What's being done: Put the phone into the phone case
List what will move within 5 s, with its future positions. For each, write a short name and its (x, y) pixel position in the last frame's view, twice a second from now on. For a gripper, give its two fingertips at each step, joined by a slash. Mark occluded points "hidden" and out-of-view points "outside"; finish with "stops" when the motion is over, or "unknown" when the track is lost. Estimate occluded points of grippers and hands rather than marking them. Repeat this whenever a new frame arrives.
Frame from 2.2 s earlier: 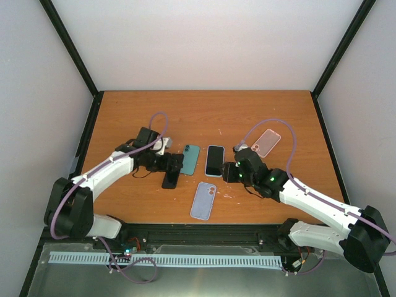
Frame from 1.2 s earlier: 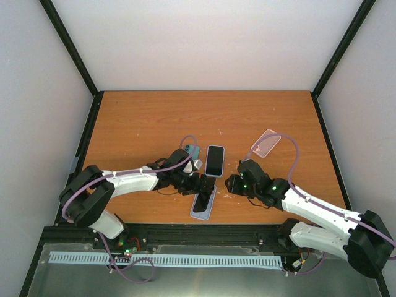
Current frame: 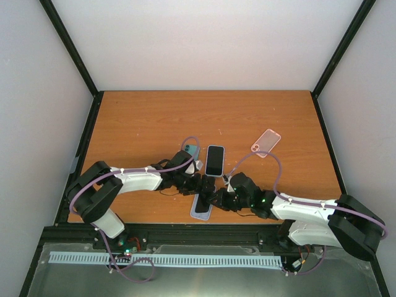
robot's left gripper: (201, 192)/(214, 189) (199, 188)/(212, 185) (193, 183)/(207, 180) (191, 196)/(203, 193) (193, 198)/(205, 195) (193, 198)/(203, 196) (194, 199)/(202, 196) (195, 197)/(203, 195) (191, 193)/(198, 190) (192, 199)/(197, 197) (191, 198)/(197, 196)
robot's right gripper: (207, 200)/(209, 201) (209, 197)/(209, 198) (212, 203)/(213, 203) (210, 205)/(211, 206) (209, 205)/(210, 206) (206, 205)/(207, 205) (206, 205)/(206, 205) (213, 203)/(216, 205) (212, 199)/(220, 202) (202, 194)/(211, 199) (198, 186)/(205, 191)

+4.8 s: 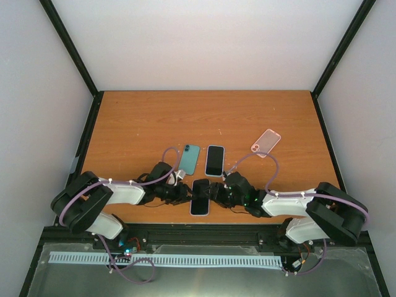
black phone: (200, 197) (199, 195) (197, 195) (199, 184) (200, 178) (198, 182) (197, 189) (197, 184) (197, 163) (198, 162) (200, 165)
lavender phone case: (200, 197) (199, 195) (197, 195) (199, 184) (200, 178) (198, 182) (197, 189) (197, 184) (197, 163) (198, 162) (200, 165)
robot's left gripper: (192, 199)/(197, 197) (191, 198)/(197, 196) (189, 198)/(196, 196) (185, 186)/(192, 182) (191, 177)/(192, 177) (191, 182)/(191, 183) (190, 188)/(190, 188) (190, 180)/(191, 181) (189, 161)/(190, 162) (192, 162)/(192, 162) (193, 164)/(193, 164)
robot's right gripper: (201, 191)/(209, 196) (197, 186)/(204, 191) (201, 193)/(202, 194) (204, 187)/(205, 187) (206, 178)/(207, 178) (204, 176)/(208, 175) (206, 168)/(208, 168) (206, 171)/(212, 171) (200, 184)/(207, 184) (205, 183)/(209, 183) (210, 178)/(211, 179)

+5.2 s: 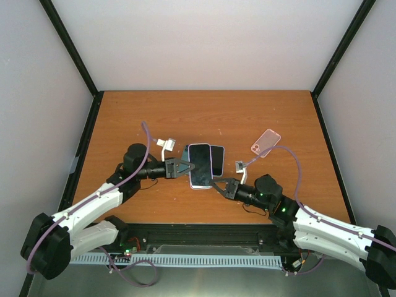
black phone: (200, 166) (193, 161) (173, 150) (160, 158) (160, 164) stops
lavender phone case: (200, 166) (193, 161) (173, 150) (160, 158) (160, 165) stops
pink phone case: (266, 143) (266, 143) (266, 143) (266, 143) (266, 143) (266, 143) hidden (235, 173) (215, 192) (207, 196) (207, 197)
robot's left gripper: (193, 165)/(193, 165) (190, 162)/(190, 161) (159, 150)/(160, 149) (155, 162)/(156, 161) (147, 166)/(155, 158) (143, 160)/(155, 151) (156, 156)/(170, 150) (168, 156)/(184, 152) (173, 157)/(190, 155) (178, 157)/(195, 156) (180, 155)/(199, 155)
robot's right gripper: (211, 181)/(211, 181) (210, 179)/(214, 181) (224, 153)/(233, 154) (244, 150)/(251, 152) (250, 141)/(256, 143) (252, 146)/(256, 147) (251, 156)/(252, 156) (226, 185)/(226, 185) (209, 206)/(209, 206) (201, 209)/(202, 209) (200, 200)/(213, 197)

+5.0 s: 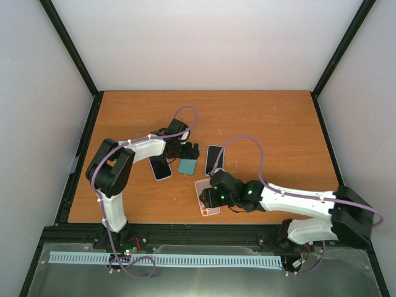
teal phone: (189, 160) (189, 160) (189, 160) (189, 160) (189, 163) (190, 170) (190, 173) (190, 174) (189, 173) (190, 171) (189, 166)
robot's left gripper: (180, 154)/(199, 155) (181, 154)/(200, 156) (182, 153)/(200, 156) (183, 154)/(198, 157) (184, 160)/(199, 163) (185, 166)/(198, 168) (186, 168)/(199, 170) (186, 170)/(199, 171) (185, 167)/(198, 169) (174, 140)/(194, 140) (161, 132)/(182, 130)
robot's right gripper: (200, 198)/(214, 195) (212, 191)/(228, 189) (217, 185)/(233, 185) (221, 185)/(237, 185) (218, 182)/(232, 175) (208, 195)/(211, 180) (198, 197)/(194, 187) (191, 191)/(187, 185) (188, 186)/(187, 186) (192, 181)/(192, 180) (191, 161)/(191, 160)

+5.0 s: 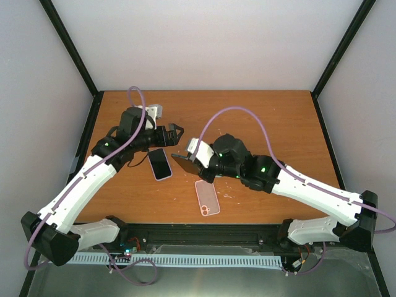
teal phone: (187, 165) (203, 186) (206, 192) (207, 198) (207, 201) (206, 203) (205, 200) (206, 198) stops
robot's left gripper: (162, 132)/(183, 130) (165, 149)/(182, 147) (175, 166)/(186, 165) (183, 177)/(192, 176) (187, 187)/(194, 185) (188, 195)/(195, 192) (190, 197)/(196, 195) (196, 190)/(200, 189) (193, 190)/(199, 188) (194, 193)/(199, 191) (195, 193)/(199, 192)
robot's right gripper: (189, 159)/(189, 158) (204, 169)/(205, 169) (207, 174)/(208, 174) (208, 181)/(208, 181) (209, 182)/(209, 182) (209, 185)/(210, 185) (208, 181)/(208, 181) (208, 177)/(209, 177) (213, 172)/(219, 174) (211, 189)/(221, 191) (205, 188)/(214, 192)

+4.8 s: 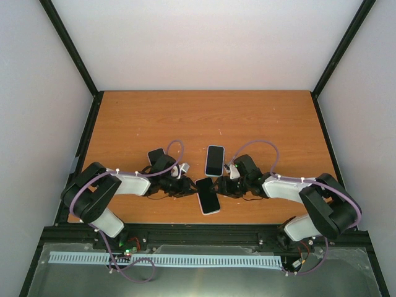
teal phone: (208, 196) (206, 196) (204, 196) (204, 196) (202, 196) (199, 197) (195, 195) (194, 194) (195, 194) (195, 189) (193, 179)
pink phone case: (208, 196) (206, 197) (204, 197) (204, 197) (202, 196) (199, 197) (195, 195) (194, 194) (195, 194) (195, 190) (193, 179)
robot's left gripper: (195, 192)/(199, 191) (195, 193)/(199, 192) (192, 193)/(198, 191) (192, 193)/(197, 191) (193, 194)/(197, 192) (191, 191)/(195, 190) (188, 191)/(194, 189) (188, 191)/(194, 189) (188, 192)/(194, 190) (186, 193)/(194, 190) (186, 181)/(190, 180)
robot's right gripper: (210, 190)/(219, 192) (205, 186)/(213, 192) (198, 182)/(203, 187) (200, 182)/(207, 186) (203, 193)/(213, 196) (199, 192)/(207, 198) (197, 186)/(201, 193) (198, 190)/(199, 192) (197, 189)/(200, 192) (199, 188)/(200, 188) (199, 175)/(199, 176)

